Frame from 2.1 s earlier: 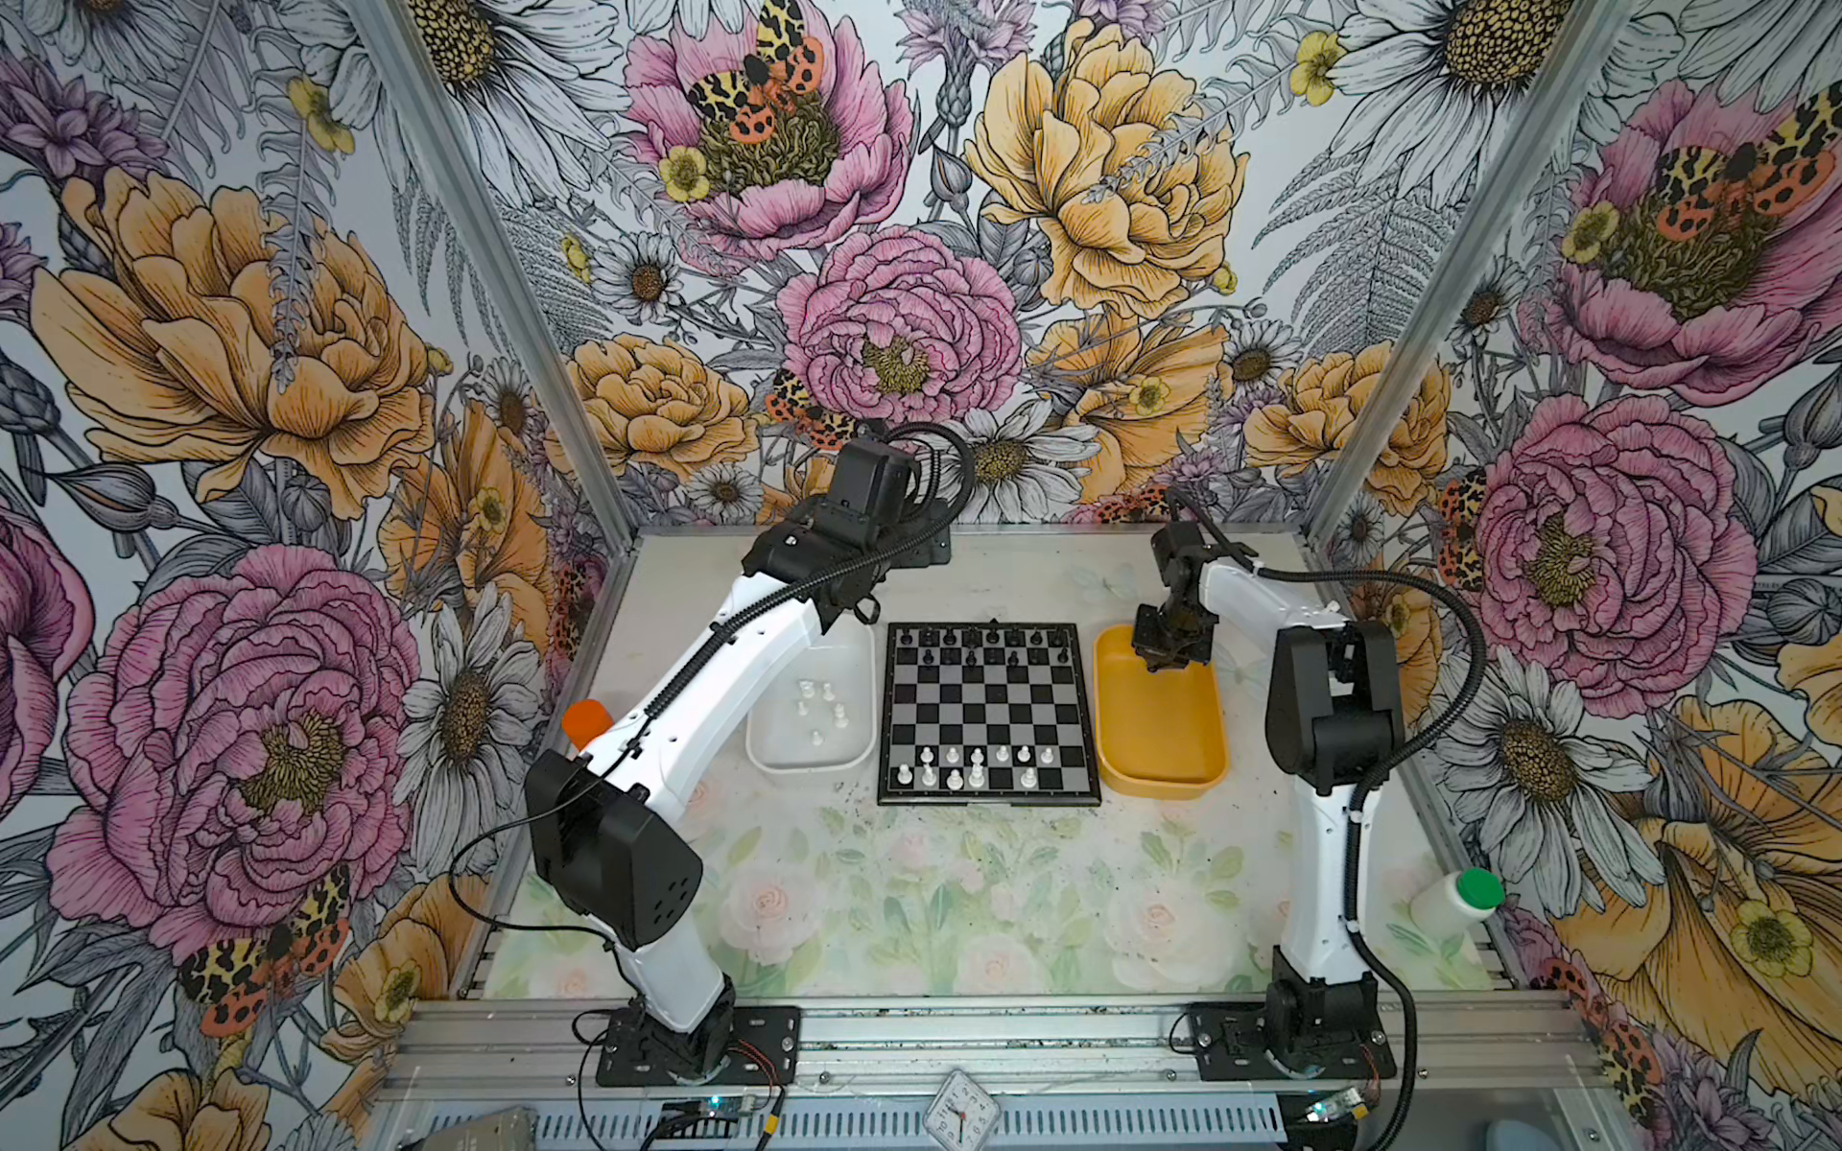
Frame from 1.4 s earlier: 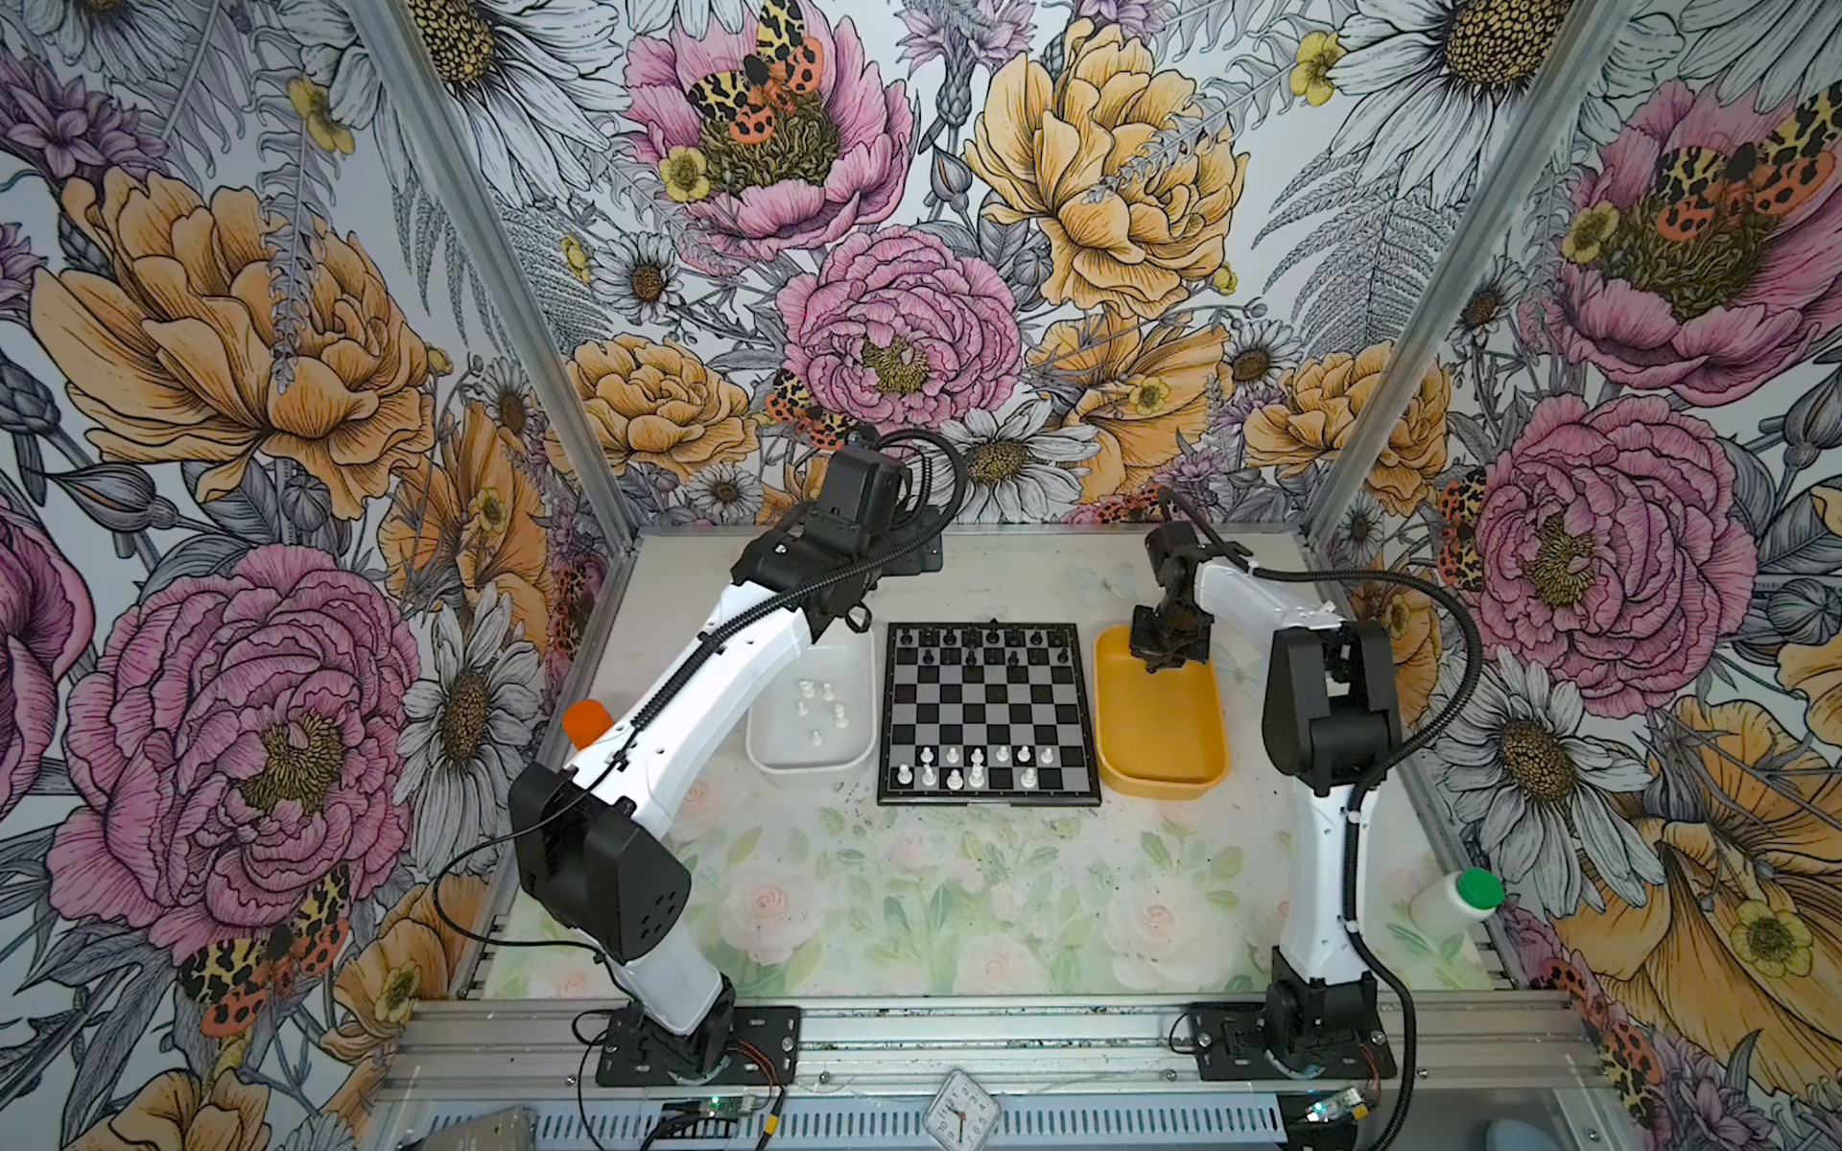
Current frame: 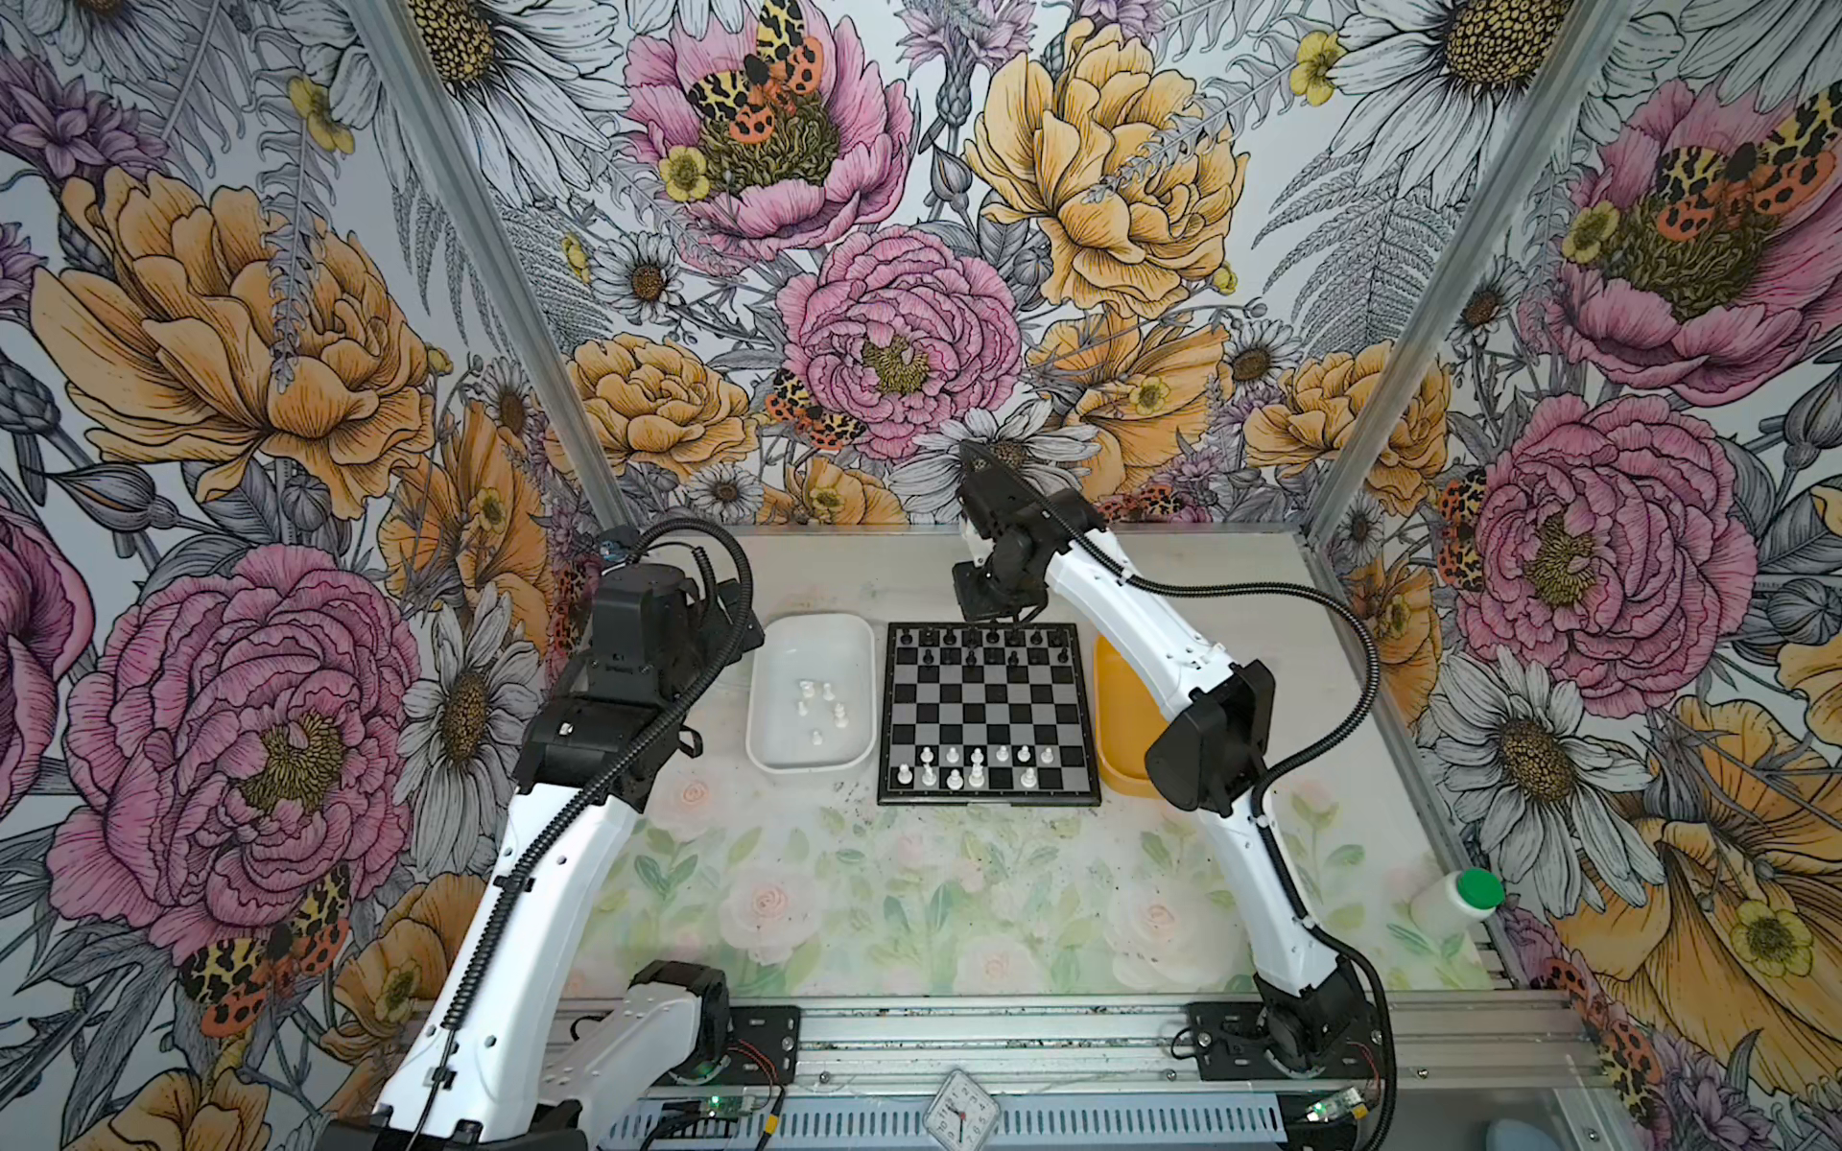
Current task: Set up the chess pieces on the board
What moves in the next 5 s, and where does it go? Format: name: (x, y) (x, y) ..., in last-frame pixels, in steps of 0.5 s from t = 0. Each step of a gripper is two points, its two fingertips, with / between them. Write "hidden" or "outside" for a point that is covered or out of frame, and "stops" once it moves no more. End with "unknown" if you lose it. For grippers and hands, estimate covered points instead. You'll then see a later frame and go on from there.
right gripper: (964, 613)/(976, 613) (933, 630)/(944, 630) (901, 647)/(912, 647) (896, 657)/(908, 657) (895, 659)/(907, 659) (897, 657)/(909, 657) (898, 656)/(910, 656) (898, 656)/(910, 656) (895, 656)/(912, 656) (894, 645)/(914, 645) (896, 608)/(914, 619)

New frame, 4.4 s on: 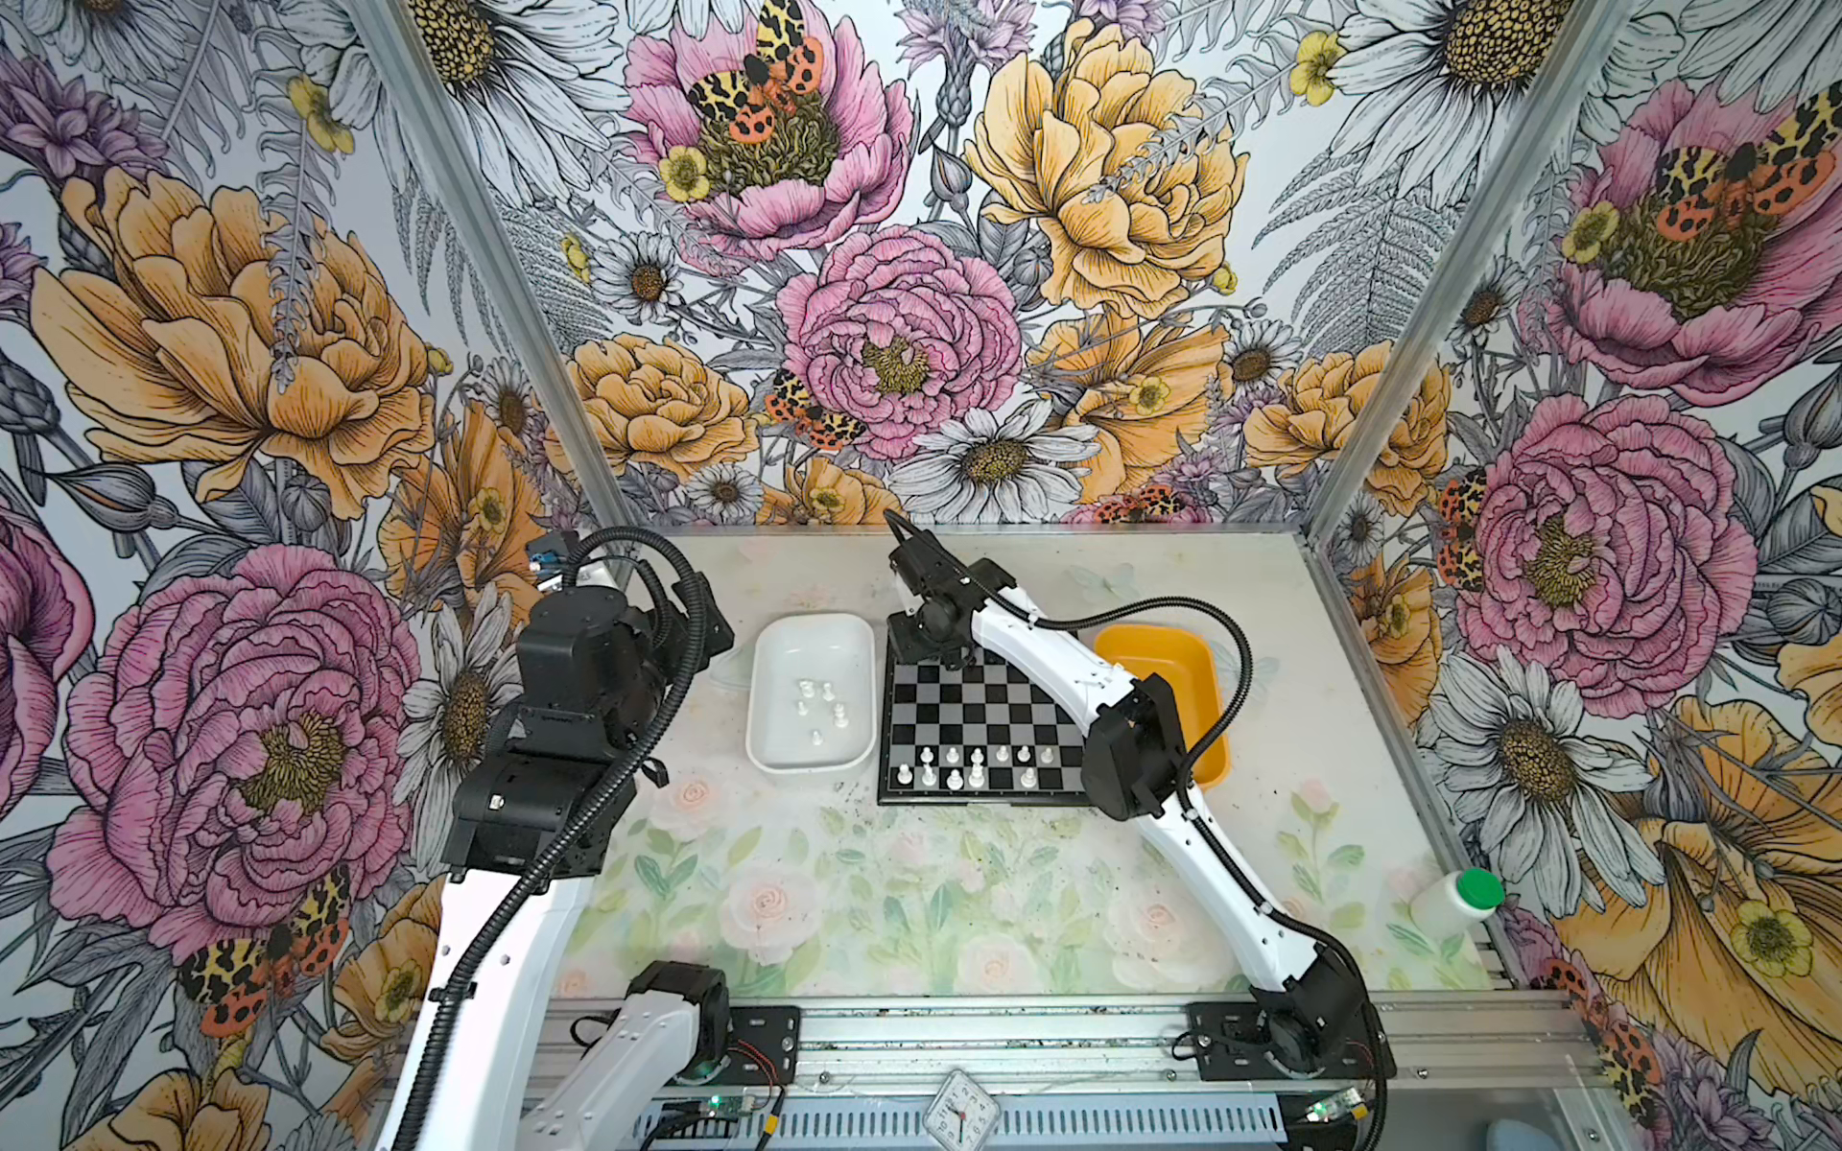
left gripper: (702, 639)/(731, 636) (700, 637)/(729, 634) (761, 618)/(789, 615) (858, 646)/(885, 642) (833, 658)/(862, 652) (826, 685)/(855, 682) (825, 706)/(852, 703) stops
right gripper: (895, 647)/(915, 647) (890, 623)/(909, 628) (948, 529)/(956, 572) (1091, 650)/(1097, 694) (1097, 648)/(1102, 694) (1053, 619)/(1059, 665) stops

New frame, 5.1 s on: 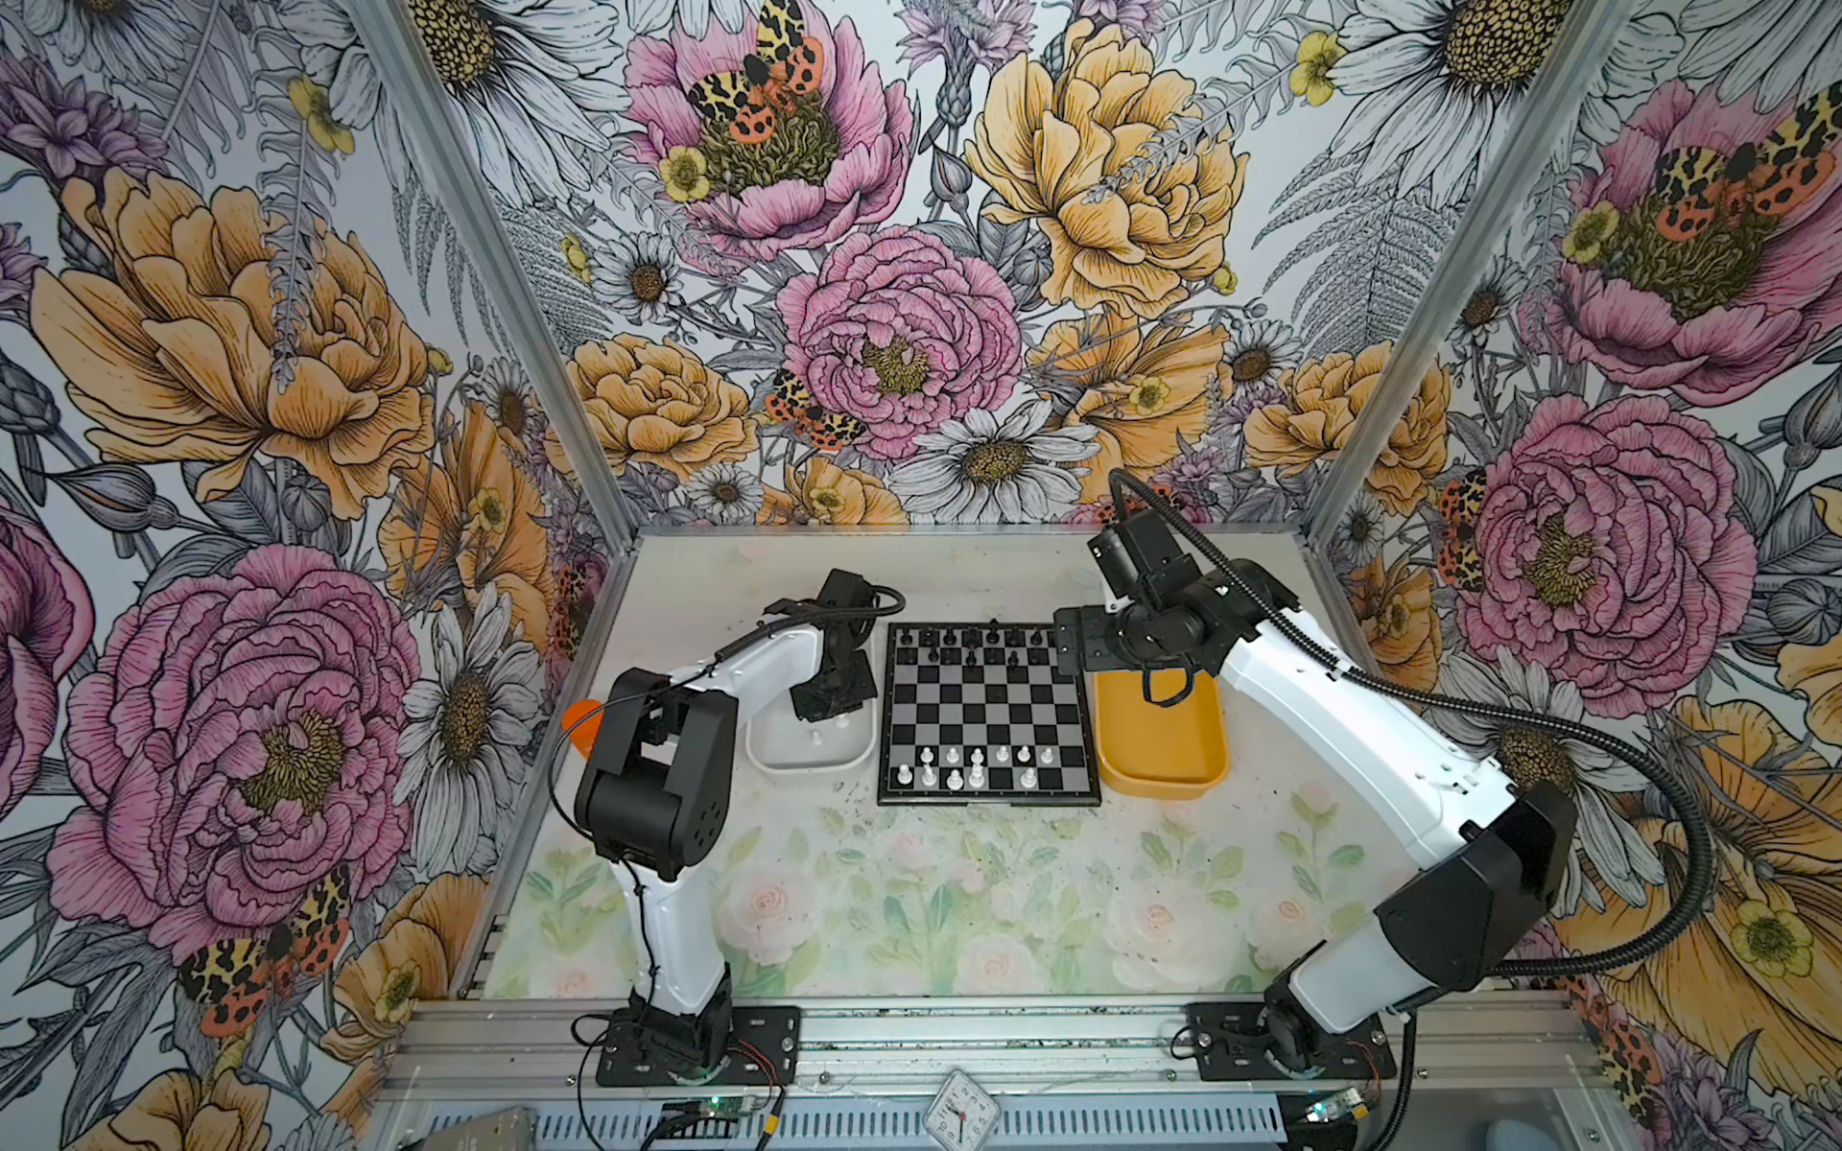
tall white chess piece: (838, 714) (838, 714) hidden hidden hidden hidden hidden hidden hidden hidden (1001, 777)
left gripper: (829, 714)/(843, 708) (829, 703)/(843, 697) (847, 668)/(861, 663) (935, 713)/(950, 710) (1008, 768)/(1023, 765) (1010, 771)/(1025, 768) (998, 775)/(1012, 772) (996, 777)/(1010, 774) (994, 777)/(1013, 774) (979, 754)/(1004, 751) (903, 699)/(928, 695)
right gripper: (1053, 619)/(1056, 665) (1053, 619)/(1057, 665) (1065, 628)/(1071, 675) (1122, 676)/(1127, 725) (1176, 730)/(1182, 779) (1192, 745)/(1197, 797) (1190, 740)/(1196, 792) (1189, 737)/(1194, 788) (1189, 737)/(1194, 788) (1183, 727)/(1189, 779) (1145, 686)/(1151, 735)

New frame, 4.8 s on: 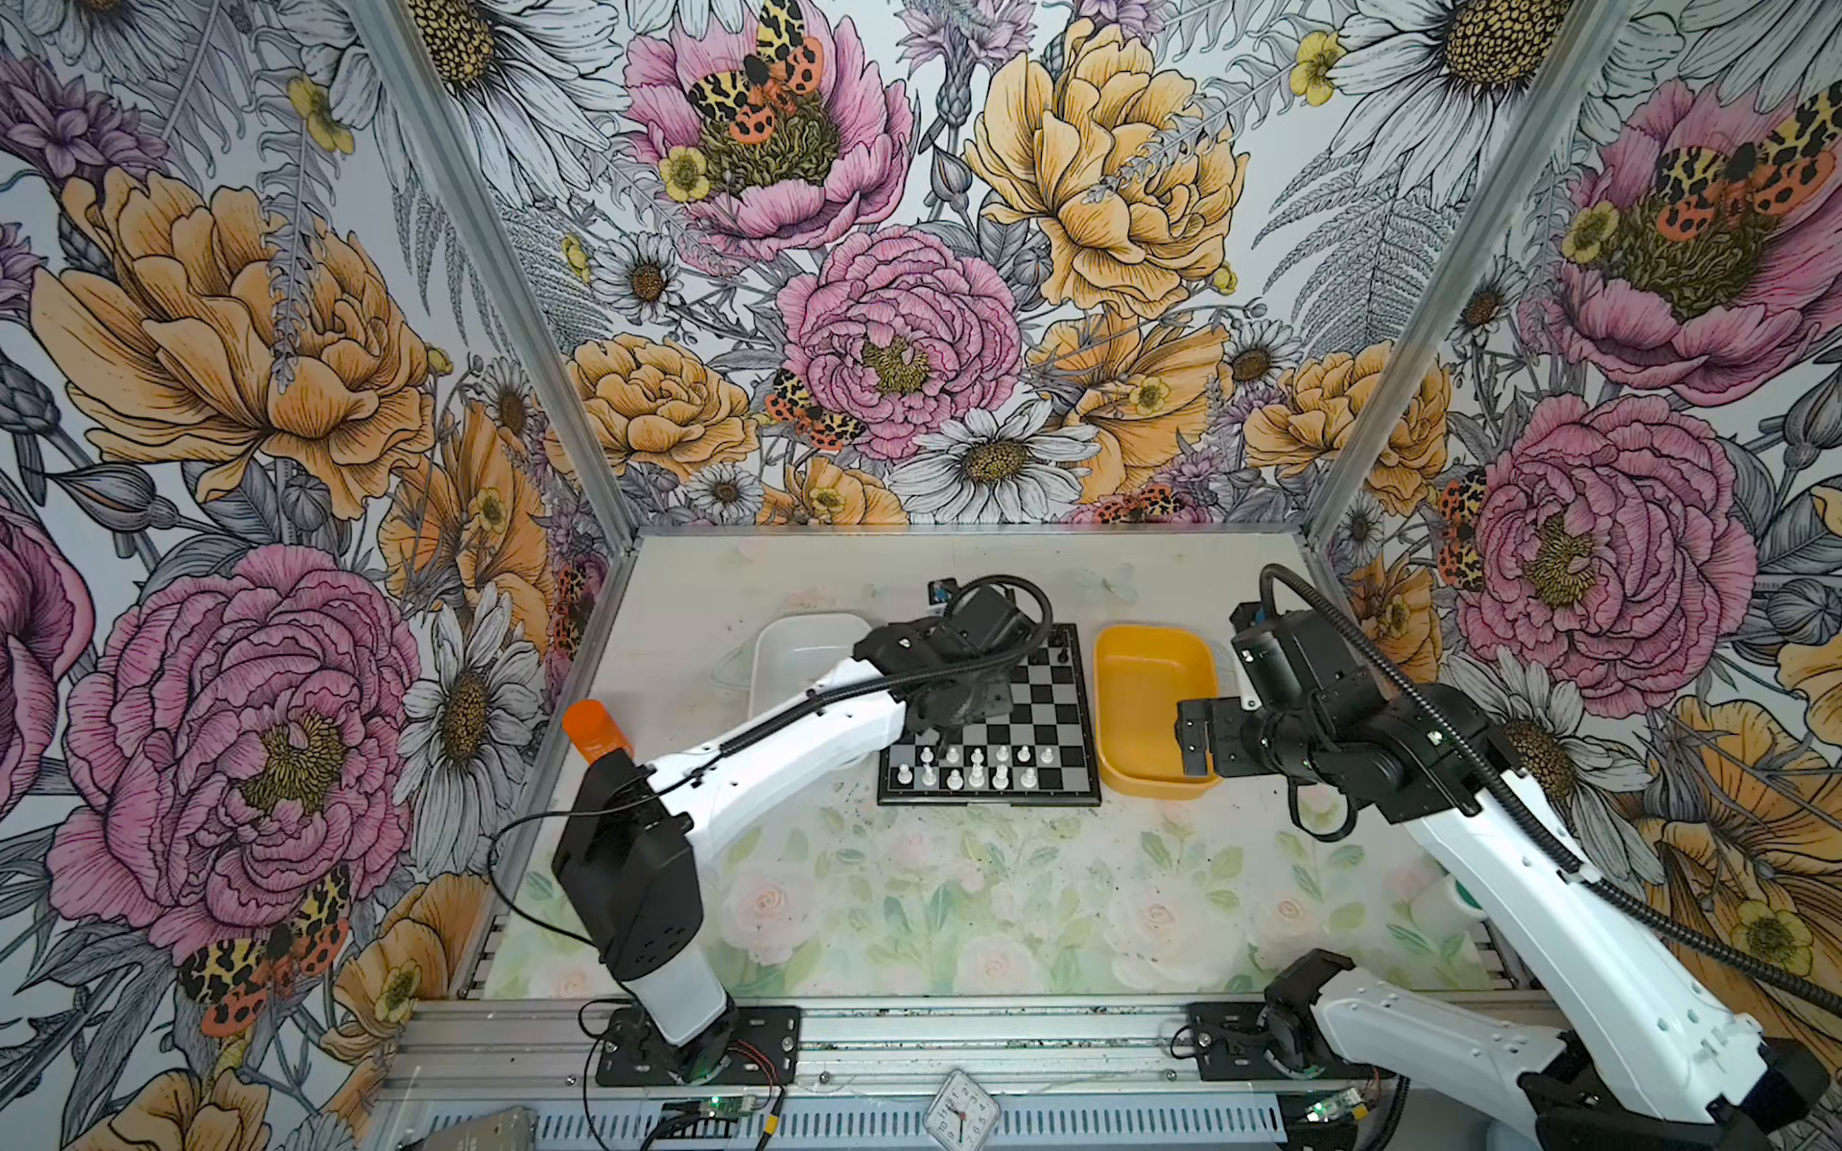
left gripper: (961, 719)/(987, 716) (815, 668)/(840, 662) (798, 687)/(824, 679) stops
right gripper: (1174, 714)/(1180, 765) (1102, 645)/(1108, 691) (1066, 611)/(1072, 657) stops

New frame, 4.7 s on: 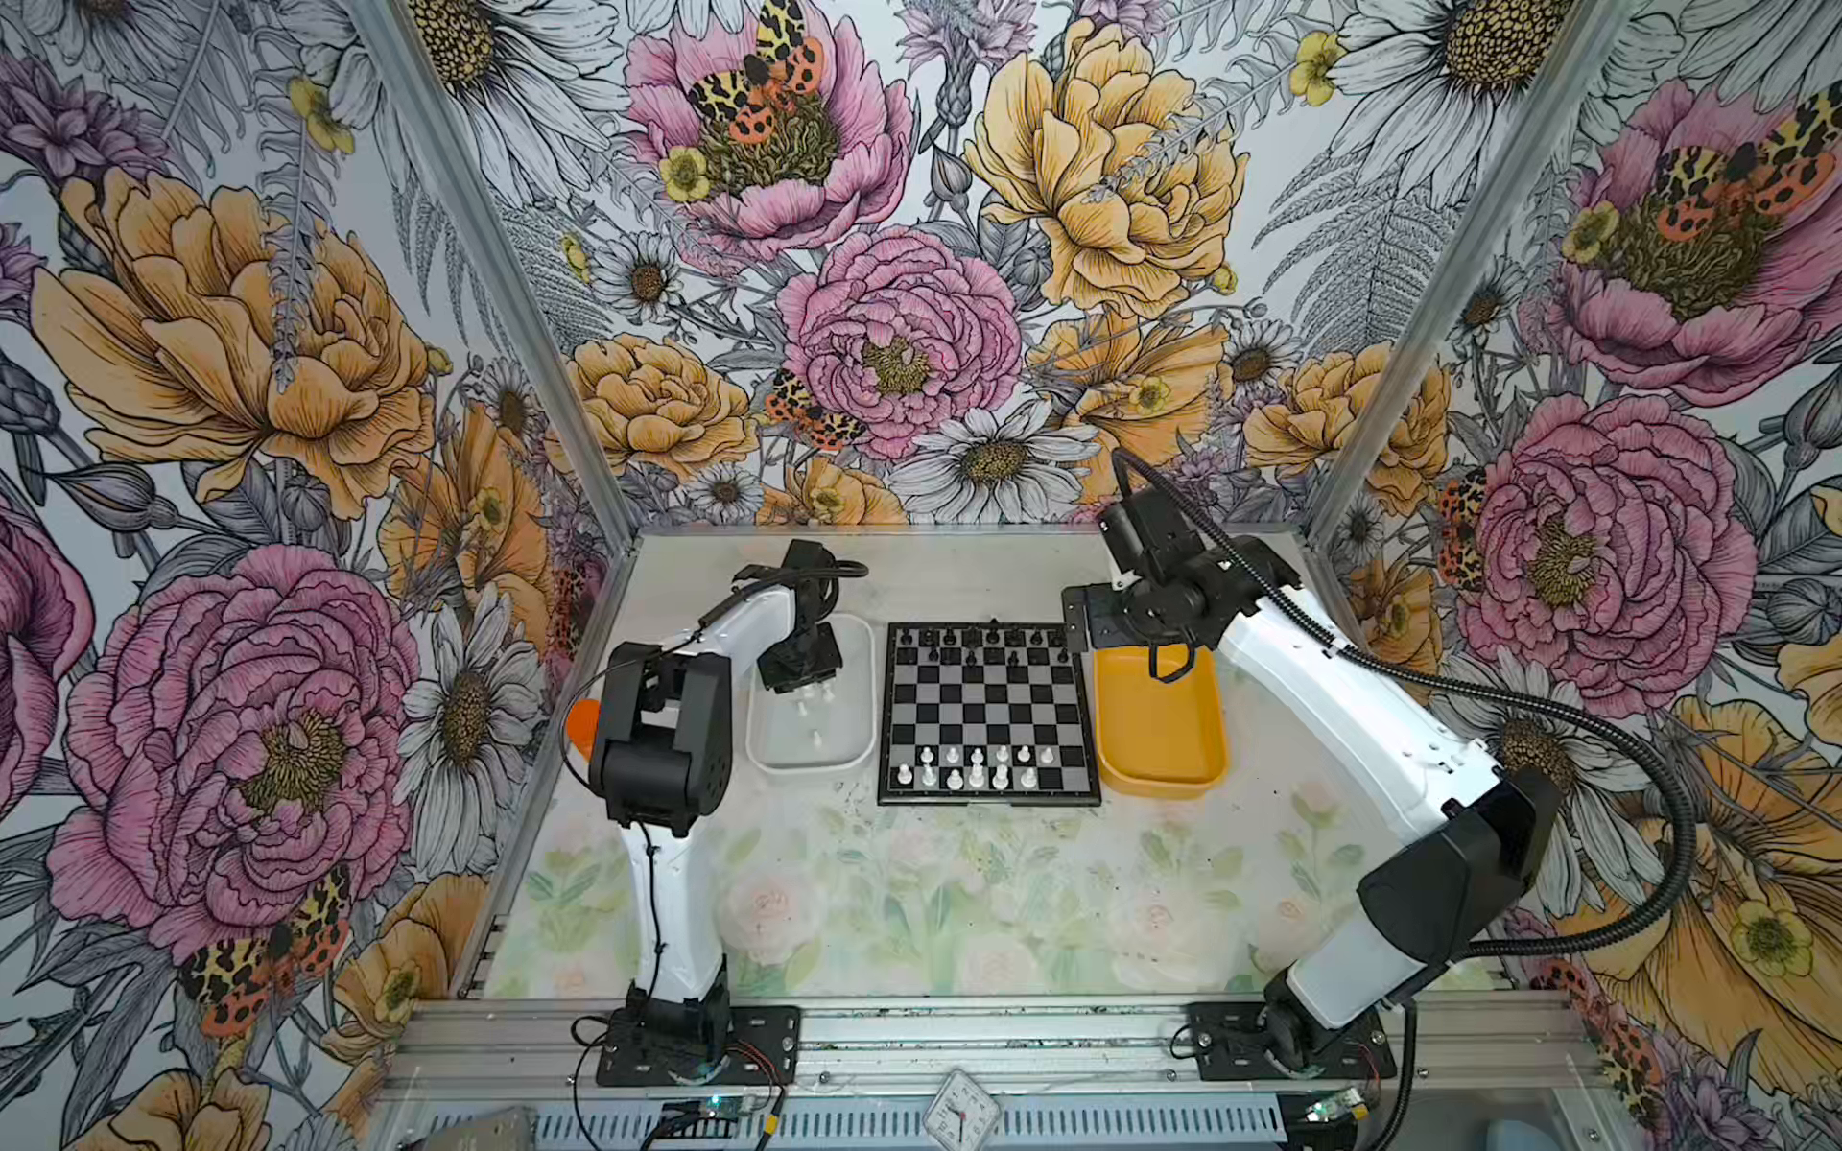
left gripper: (792, 691)/(817, 682) (794, 692)/(816, 685) (797, 693)/(815, 688) (797, 693)/(812, 688) (793, 669)/(808, 663) (804, 652)/(819, 647) (858, 671)/(872, 668) (933, 695)/(947, 693) (1021, 735)/(1035, 735) (1059, 768)/(1074, 768) (1059, 786)/(1074, 786)
right gripper: (1062, 599)/(1065, 645) (1062, 599)/(1065, 645) (1062, 599)/(1065, 645) (1062, 599)/(1065, 645) (1062, 600)/(1067, 646) (1069, 607)/(1073, 653) (1098, 639)/(1103, 685) (1145, 678)/(1151, 728) (1204, 725)/(1209, 776) (1240, 756)/(1247, 810) (1258, 774)/(1267, 832)

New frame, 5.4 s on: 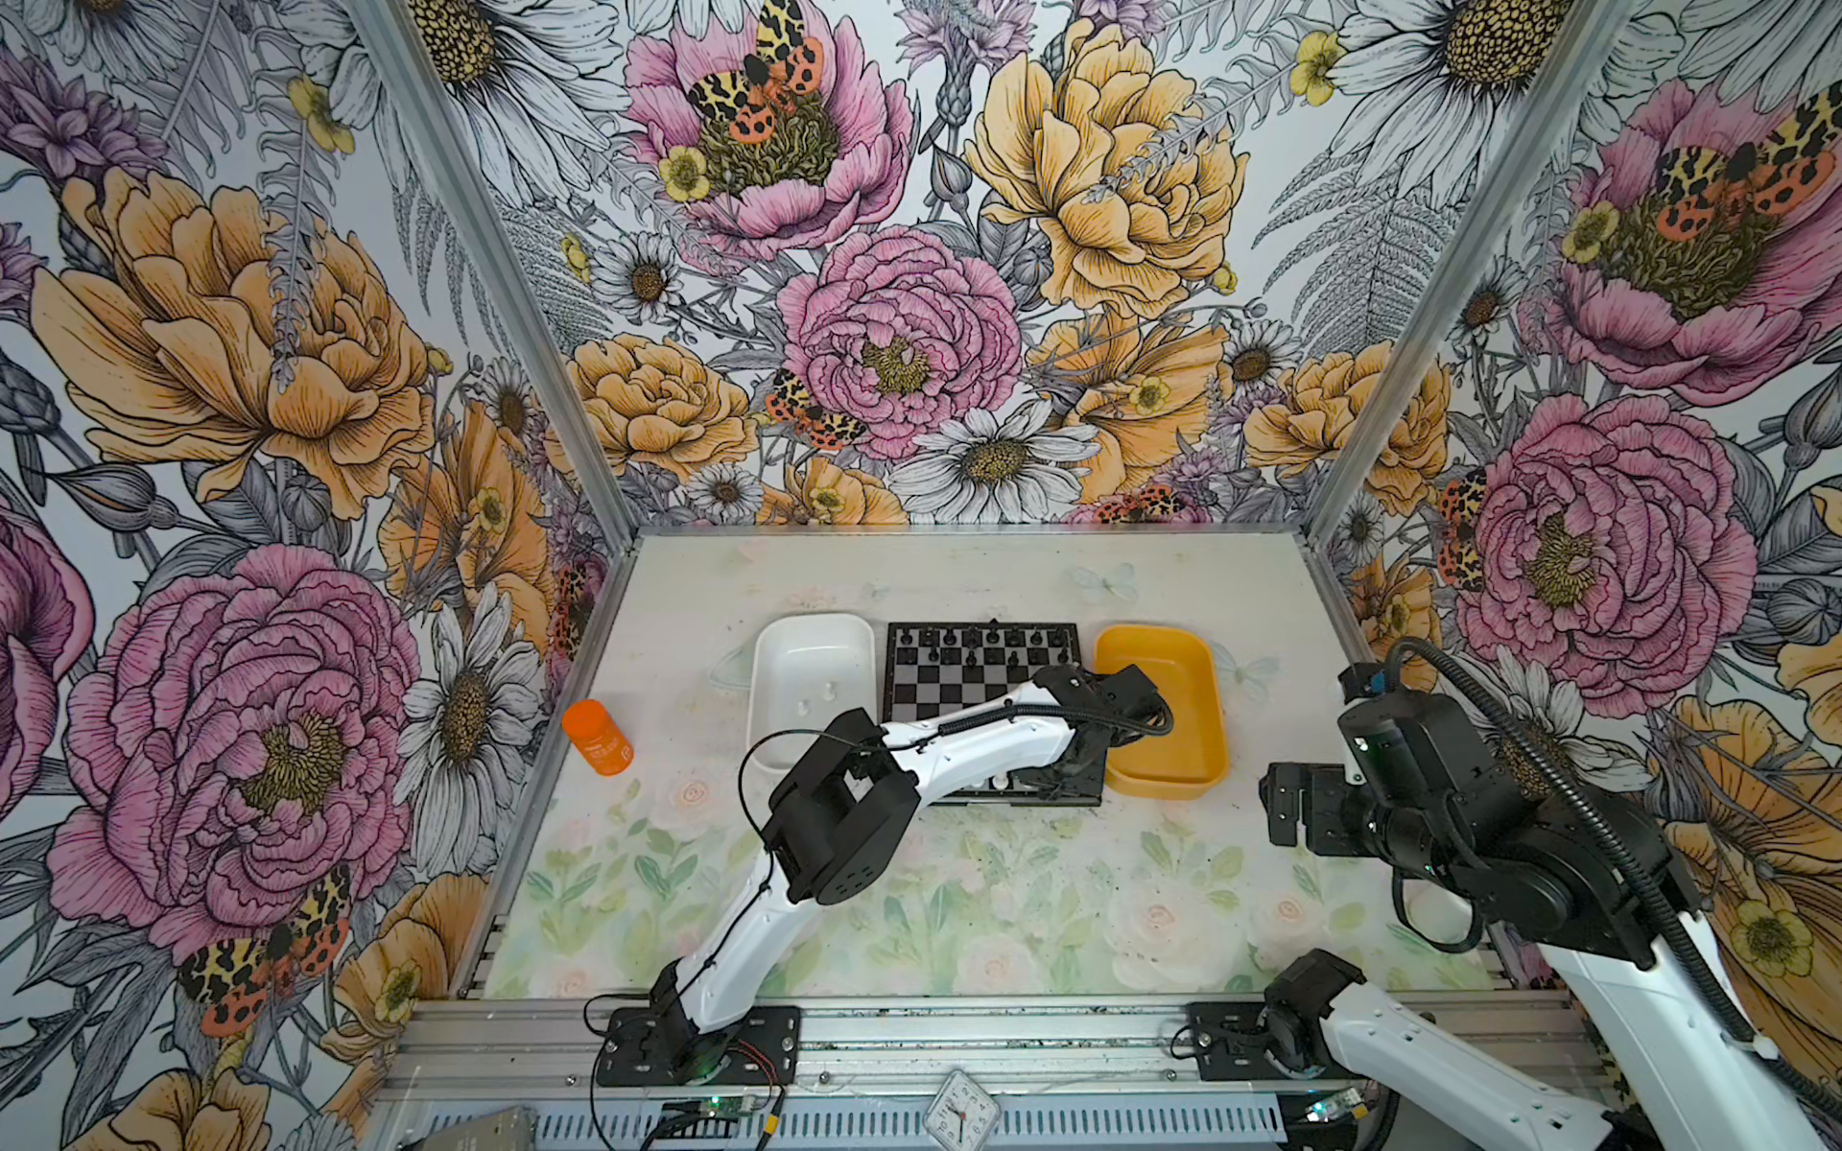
left gripper: (1048, 783)/(1062, 783) (1045, 777)/(1059, 777) (1045, 777)/(1059, 777) (1044, 778)/(1060, 778) (1042, 779)/(1061, 779) (1043, 774)/(1064, 774) (1044, 762)/(1067, 762) (922, 703)/(947, 699) (824, 678)/(850, 671) stops
right gripper: (1261, 777)/(1269, 832) (1258, 771)/(1263, 829) (1258, 771)/(1263, 829) (1258, 772)/(1264, 829) (1260, 773)/(1266, 831) (1259, 772)/(1265, 830) (1256, 769)/(1261, 827) (1181, 704)/(1185, 757) (1104, 638)/(1107, 685) (1068, 607)/(1074, 653) (1068, 599)/(1074, 645)

